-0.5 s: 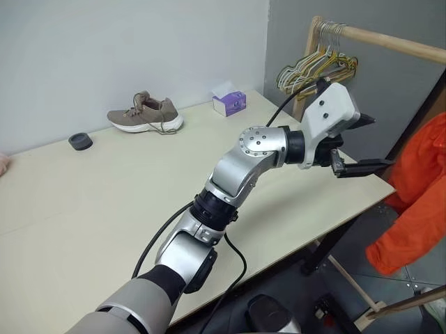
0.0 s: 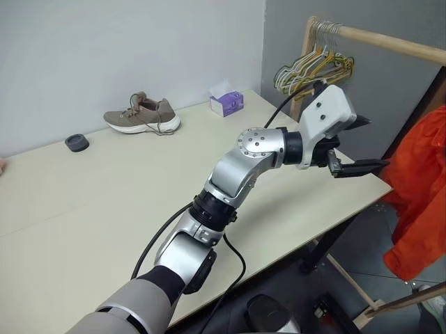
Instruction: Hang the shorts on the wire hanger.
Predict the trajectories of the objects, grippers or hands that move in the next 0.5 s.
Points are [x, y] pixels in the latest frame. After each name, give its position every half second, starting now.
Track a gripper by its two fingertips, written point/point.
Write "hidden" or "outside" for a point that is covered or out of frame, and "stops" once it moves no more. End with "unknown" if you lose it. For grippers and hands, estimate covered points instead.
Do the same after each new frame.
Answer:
left gripper: [372, 122]/[391, 162] [176, 143]/[213, 154]

